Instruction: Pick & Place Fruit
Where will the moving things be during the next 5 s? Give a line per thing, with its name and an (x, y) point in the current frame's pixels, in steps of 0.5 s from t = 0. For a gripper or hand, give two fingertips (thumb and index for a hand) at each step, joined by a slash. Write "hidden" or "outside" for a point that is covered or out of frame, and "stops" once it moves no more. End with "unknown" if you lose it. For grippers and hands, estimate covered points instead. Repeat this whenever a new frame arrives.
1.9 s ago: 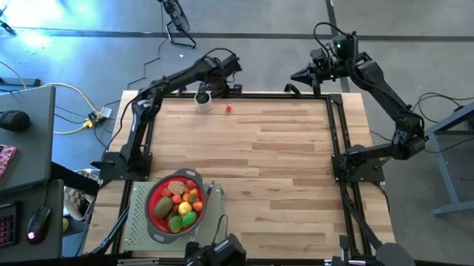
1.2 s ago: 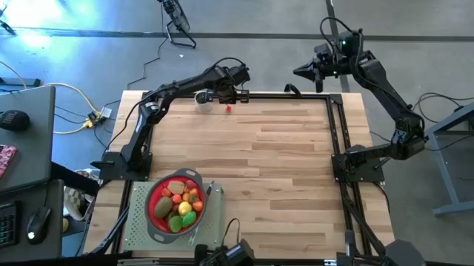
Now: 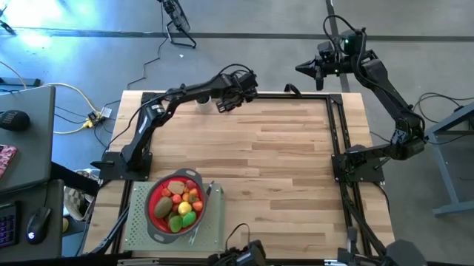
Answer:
robot's left gripper: (235, 105)/(245, 101) (229, 109)/(239, 103) (230, 112)/(238, 103) (223, 114)/(229, 104) (224, 115)/(228, 106) (226, 115)/(230, 105) (225, 115)/(228, 106) (224, 114)/(226, 109) (229, 112)/(231, 109) (235, 120)/(238, 117) (239, 125)/(243, 125)
robot's right gripper: (295, 68)/(295, 68) (295, 69)/(295, 69) (296, 73)/(296, 73) (291, 78)/(291, 78) (287, 83)/(287, 82) stops

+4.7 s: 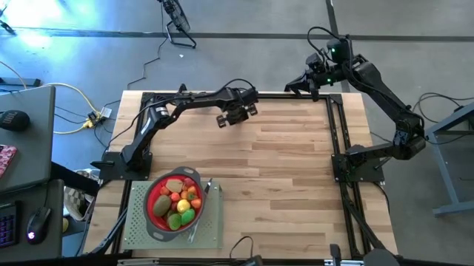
small red strawberry: hidden hidden hidden hidden hidden hidden hidden hidden (259, 121) (242, 130) (212, 149)
robot's left gripper: (238, 122)/(242, 121) (239, 125)/(243, 126) (240, 125)/(243, 127) (242, 124)/(245, 126) (253, 117)/(256, 119) (260, 103)/(263, 105) (262, 104)/(265, 106) (263, 123)/(266, 127) (257, 124)/(259, 128) (245, 123)/(248, 128) (212, 125)/(215, 130)

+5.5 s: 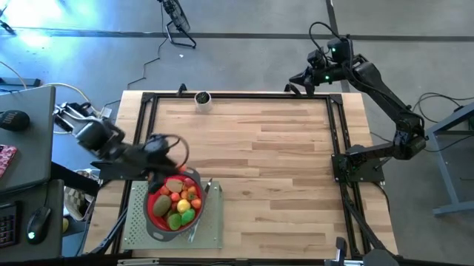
small red strawberry: (181, 168) (177, 175) (174, 183) (170, 190) stops
robot's left gripper: (181, 163)/(182, 168) (166, 187)/(167, 192) (164, 190)/(166, 199) (164, 193)/(166, 203) (174, 185)/(174, 186) (178, 176)/(178, 177) (181, 175)/(181, 175) (188, 160)/(188, 160) (199, 130)/(199, 130) (216, 107)/(217, 107) (220, 104)/(221, 104)
robot's right gripper: (289, 80)/(289, 80) (289, 79)/(289, 79) (289, 79)/(289, 79) (289, 79)/(289, 78) (289, 79)/(289, 79) (289, 77)/(290, 77) (290, 78)/(290, 78) (288, 81)/(288, 81) (279, 89)/(279, 89) (267, 99)/(267, 99) (267, 105)/(267, 105)

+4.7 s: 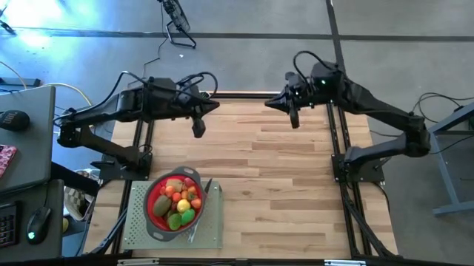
robot's left gripper: (219, 105)/(219, 105) (220, 104)/(221, 104) (218, 107)/(218, 107) (217, 109)/(217, 109) (213, 117)/(213, 117) (191, 121)/(191, 121) (180, 125)/(180, 126) (167, 127)/(167, 128) (172, 134)/(173, 134) (187, 145)/(187, 145) (188, 150)/(188, 150)
robot's right gripper: (265, 103)/(265, 103) (268, 109)/(268, 109) (268, 114)/(268, 114) (269, 116)/(269, 116) (271, 123)/(271, 123) (283, 121)/(283, 121) (290, 121)/(290, 121) (309, 119)/(309, 119) (328, 118)/(328, 118) (316, 127)/(316, 127) (321, 133)/(321, 133)

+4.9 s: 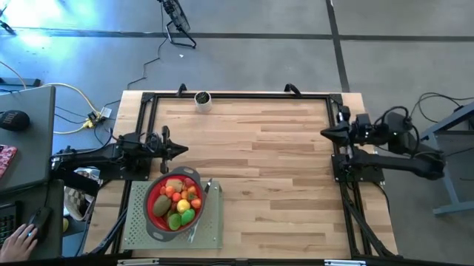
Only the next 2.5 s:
human hand: (7, 240)/(24, 225) (14, 235)/(29, 220) (19, 231)/(31, 216) stops
robot's right gripper: (318, 133)/(318, 133) (322, 132)/(322, 132) (308, 142)/(308, 142) (301, 147)/(301, 147) (297, 144)/(297, 144) (297, 144)/(297, 144)

